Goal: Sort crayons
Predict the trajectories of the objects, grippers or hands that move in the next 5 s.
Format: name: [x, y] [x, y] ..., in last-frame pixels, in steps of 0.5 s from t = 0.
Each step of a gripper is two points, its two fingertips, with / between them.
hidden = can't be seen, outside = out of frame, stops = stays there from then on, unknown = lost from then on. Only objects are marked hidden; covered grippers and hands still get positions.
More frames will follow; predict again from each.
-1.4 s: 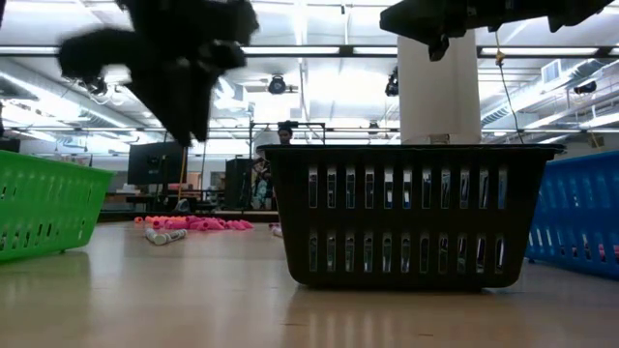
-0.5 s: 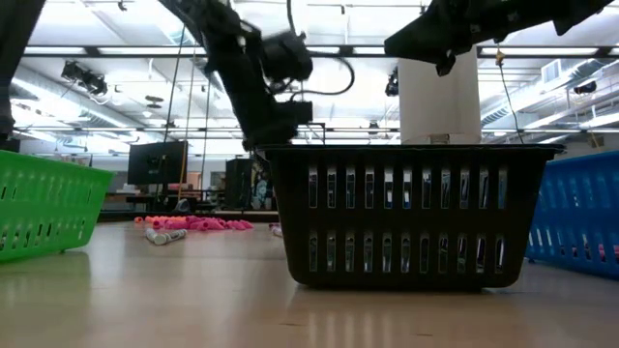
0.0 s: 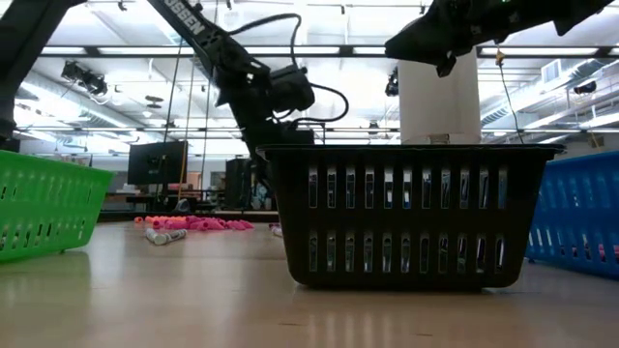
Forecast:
pink pen: hidden hidden hidden hidden hidden [332, 111] [369, 51] [385, 2] [386, 1] hidden hidden
robot's left gripper: [287, 207]/[292, 209] [282, 223]/[287, 225] [277, 227]/[277, 227] [280, 226]/[280, 226] [290, 190]/[291, 190] [320, 121]/[320, 121] [372, 45]/[372, 44] outside outside outside outside
robot's right gripper: [386, 47]/[386, 53] [387, 46]/[387, 52] [388, 40]/[387, 46] [386, 34]/[386, 41] [387, 35]/[386, 42] [396, 43]/[396, 49] outside outside outside outside outside

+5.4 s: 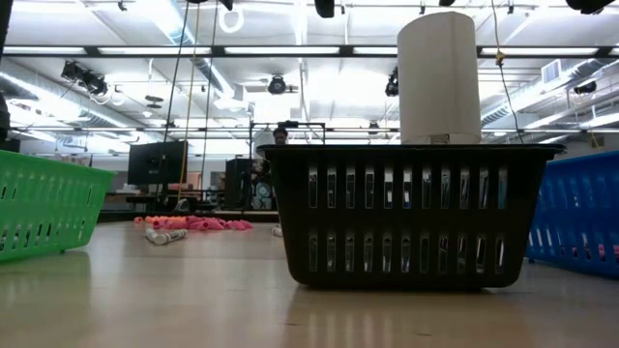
pink pen: hidden hidden hidden [491, 57] [578, 118] hidden hidden hidden hidden hidden hidden
robot's left gripper: outside outside [345, 83]/[346, 81] [320, 106]/[320, 107] [323, 105]/[321, 107] [341, 107]/[338, 110] [339, 117]/[331, 117] [331, 137]/[327, 137] [308, 142]/[304, 146] [280, 111]/[277, 110] [280, 112]/[279, 110]
robot's right gripper: outside outside outside [474, 49]/[473, 55] [592, 142]/[593, 150] outside [555, 92]/[554, 115] [449, 170]/[452, 177] [400, 177]/[405, 183] [377, 189]/[384, 190] [359, 196]/[364, 197]

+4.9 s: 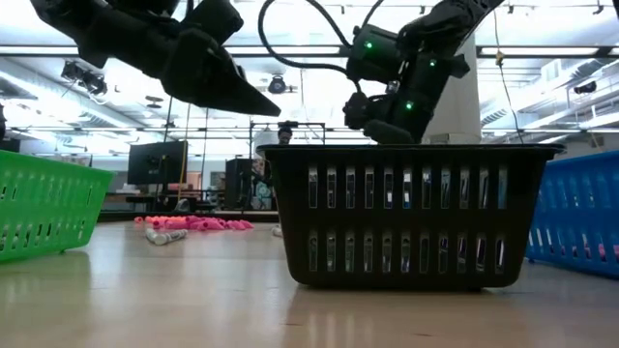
gray marker with dark tip: hidden hidden hidden hidden hidden [352, 132] [369, 101] hidden hidden hidden hidden
robot's right gripper: [369, 199]/[373, 198] [338, 212]/[346, 212] [338, 230]/[347, 228] [343, 233]/[344, 233] [339, 199]/[340, 199] [320, 122]/[321, 124] [327, 76]/[325, 79] [385, 77]/[382, 81] [507, 127]/[507, 129] outside outside

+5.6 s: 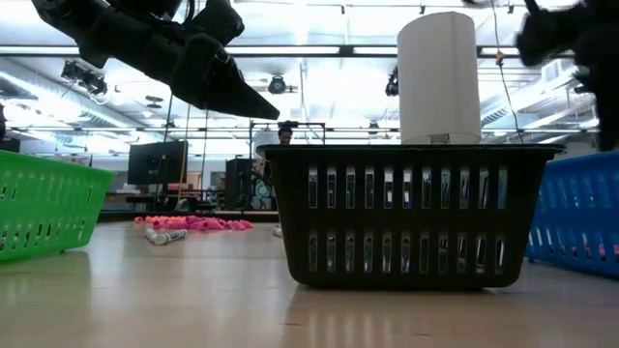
robot's left gripper: [278, 116]/[279, 115] [278, 116]/[278, 115] [278, 116]/[278, 115] [278, 116]/[278, 115] [278, 116]/[278, 115] [278, 116]/[278, 115] [278, 116]/[278, 115] [278, 117]/[278, 116] [280, 115]/[280, 115] [283, 111]/[278, 111] [276, 120]/[266, 122]
robot's right gripper: [607, 151]/[609, 149] [481, 137]/[481, 138] [446, 184]/[451, 182] [438, 218]/[446, 217] [436, 226]/[444, 226] [436, 226]/[440, 226] [426, 207]/[426, 207] [500, 195]/[501, 196] [548, 200]/[563, 203] [573, 200]/[596, 199] [591, 223]/[616, 217]

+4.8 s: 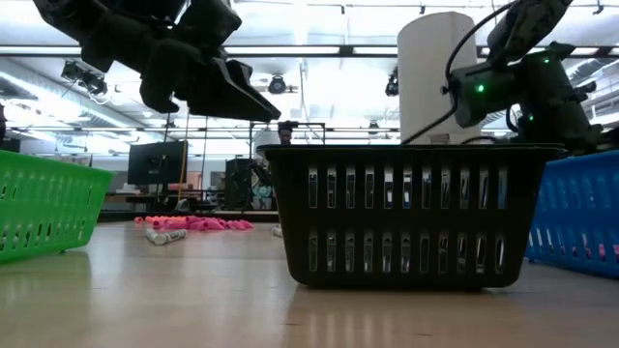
robot's left gripper: [279, 116]/[271, 118] [272, 122]/[259, 119] [269, 120]/[254, 118] [270, 119]/[254, 117] [270, 119]/[255, 117] [270, 119]/[255, 117] [270, 119]/[255, 118] [267, 124]/[252, 122] [268, 123]/[252, 122] [268, 122]/[253, 120] [269, 120]/[254, 117]
robot's right gripper: [592, 220]/[616, 215] [581, 224]/[607, 219] [599, 243]/outside [545, 233]/[566, 231] [536, 231]/[553, 230] [539, 235]/[546, 234] [515, 220]/[518, 220] [422, 135]/[425, 137] [501, 99]/[506, 103] outside [595, 157]/outside

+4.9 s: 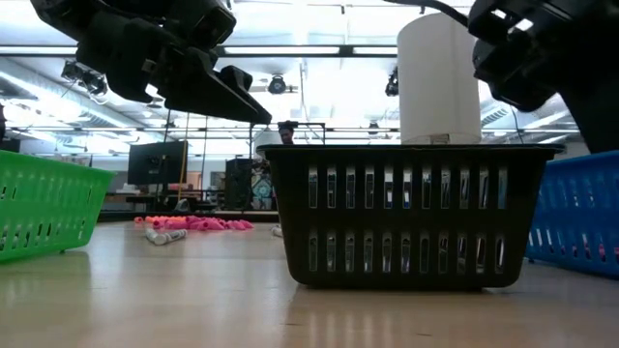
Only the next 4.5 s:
pink capped marker: hidden hidden hidden hidden hidden hidden hidden [384, 116] hidden [379, 185]
robot's left gripper: [270, 119]/[255, 116] [267, 124]/[252, 122] [265, 128]/[249, 126] [261, 133]/[245, 132] [260, 135]/[243, 135] [259, 137]/[242, 136] [257, 139]/[240, 138] [257, 139]/[240, 139] [264, 131]/[247, 133] [267, 128]/[252, 130]
robot's right gripper: [614, 170]/outside [507, 164]/[527, 168] [475, 211]/[498, 209] [477, 235]/[501, 231] [485, 239]/[500, 237] [494, 237]/[498, 236] [444, 187]/[449, 188] [383, 125]/[389, 129] [369, 131]/[375, 137] [367, 170]/[374, 176]

